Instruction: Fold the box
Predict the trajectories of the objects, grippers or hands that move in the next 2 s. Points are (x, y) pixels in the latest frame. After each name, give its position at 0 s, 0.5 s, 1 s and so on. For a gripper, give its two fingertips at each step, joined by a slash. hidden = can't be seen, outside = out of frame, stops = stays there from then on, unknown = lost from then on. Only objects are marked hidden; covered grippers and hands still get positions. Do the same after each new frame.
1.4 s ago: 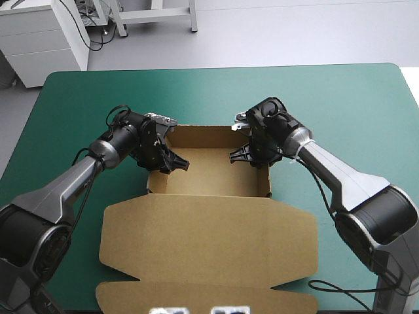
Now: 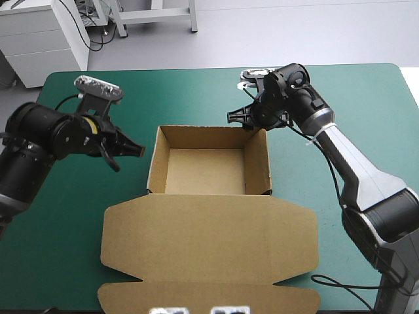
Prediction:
brown cardboard box: (209, 226) (209, 226) (227, 226) (298, 202) (359, 195)
left gripper: (110, 145)/(128, 148) (94, 187)/(109, 190) (78, 229)/(92, 233) (65, 249)/(80, 253) (61, 253)/(75, 257)
right gripper: (258, 132)/(247, 130) (264, 156)/(257, 155) (273, 167)/(269, 167) (355, 143)/(351, 142) outside

